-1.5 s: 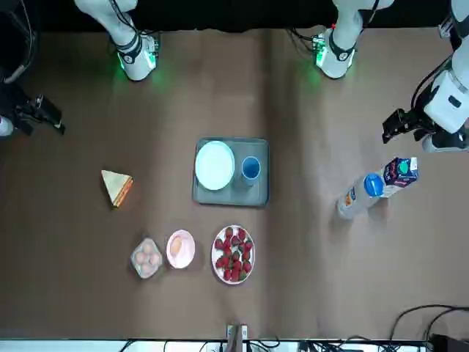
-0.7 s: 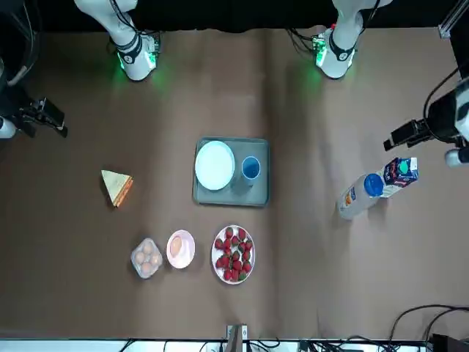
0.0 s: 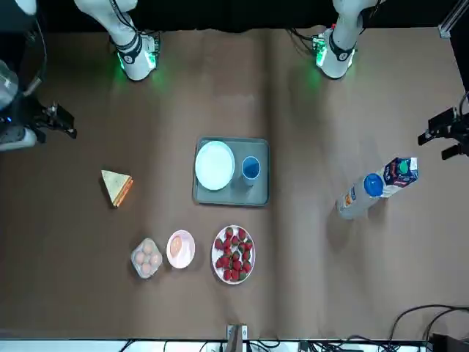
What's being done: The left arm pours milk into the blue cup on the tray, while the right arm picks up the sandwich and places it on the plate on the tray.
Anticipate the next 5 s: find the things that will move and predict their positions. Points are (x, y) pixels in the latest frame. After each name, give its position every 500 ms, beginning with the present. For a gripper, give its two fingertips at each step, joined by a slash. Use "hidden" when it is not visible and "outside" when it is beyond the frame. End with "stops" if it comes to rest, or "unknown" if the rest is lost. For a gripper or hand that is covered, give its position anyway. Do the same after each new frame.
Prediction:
triangular sandwich: (116, 186) (116, 186) (116, 186) (117, 186) (118, 185) (118, 185) (122, 184) (145, 179) (182, 169) (209, 161) (212, 164)
left gripper: (75, 137)/(43, 142) (85, 149)/(59, 165) (96, 161)/(74, 188) (104, 170)/(87, 203) (109, 172)/(93, 204) (114, 174)/(100, 204) (119, 175)/(105, 206) (142, 170)/(130, 205) (179, 161)/(173, 198) (207, 153)/(204, 189) (211, 156)/(205, 191)
right gripper: (419, 144)/(443, 158) (429, 148)/(448, 169) (438, 151)/(454, 179) (441, 155)/(452, 186) (431, 157)/(437, 189) (421, 159)/(422, 192) (414, 161)/(412, 194) (412, 163)/(410, 197) (407, 165)/(405, 200) (401, 162)/(398, 196) (397, 162)/(395, 196)

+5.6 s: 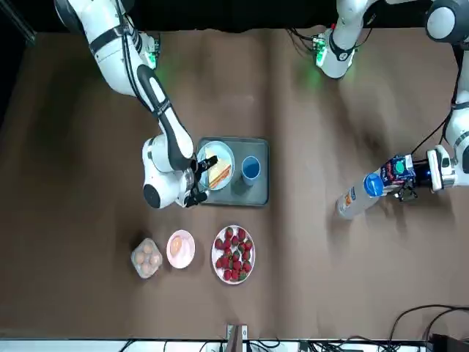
blue milk carton with green cap: (392, 175) (391, 175) (405, 177) (415, 154) (355, 149) (306, 149) (291, 149) (280, 152) (275, 156) stops
left gripper: (216, 159)/(207, 194) (198, 172)/(187, 207) (156, 185)/(139, 224) (120, 175)/(88, 212) (103, 162)/(63, 191) (88, 150)/(58, 158) (81, 129)/(51, 137) (81, 131)/(51, 140) (78, 135)/(48, 142) stops
right gripper: (392, 162)/(390, 195) (391, 164)/(390, 193) (407, 166)/(407, 196) (421, 134)/(423, 177) (363, 128)/(366, 171) (300, 129)/(308, 167) (283, 134)/(293, 166) (273, 138)/(282, 168) (269, 143)/(277, 171) stops

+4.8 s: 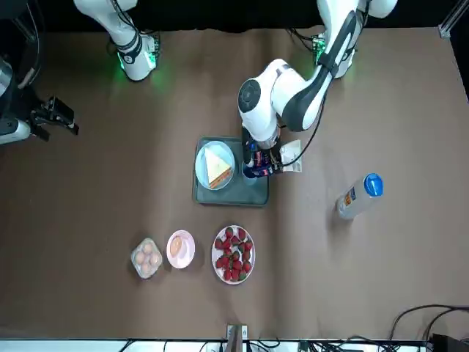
blue milk carton with green cap: (273, 159) (277, 158) (282, 158) (318, 138) (376, 128) (412, 139) (405, 160) (395, 168) (391, 172) stops
left gripper: (77, 133)/(48, 140) (77, 134)/(48, 140) (77, 134)/(48, 141) (73, 131)/(44, 137) (72, 127)/(43, 133) (73, 124)/(43, 130) stops
right gripper: (267, 146)/(276, 173) (271, 145)/(280, 173) (274, 145)/(283, 174) (316, 120)/(325, 156) (381, 107)/(386, 148) (418, 120)/(420, 159) (408, 147)/(408, 179) (397, 158)/(397, 186) (391, 161)/(391, 189) (408, 162)/(411, 192) (425, 163)/(431, 194)

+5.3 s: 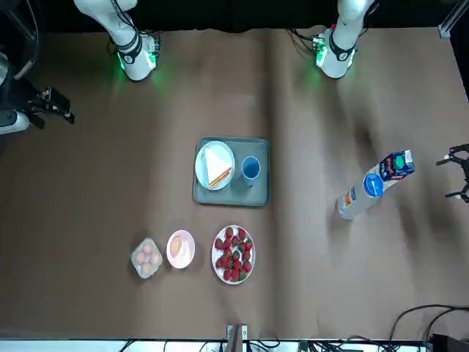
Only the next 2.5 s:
left gripper: (73, 123)/(43, 128) (69, 123)/(39, 128) (62, 124)/(30, 127) (59, 122)/(28, 126) (59, 120)/(29, 125) (55, 120)/(23, 124)
right gripper: (436, 164)/(445, 196) (414, 163)/(421, 201) (381, 160)/(398, 195) (371, 145)/(395, 166) (370, 126)/(399, 128) (380, 116)/(413, 117)

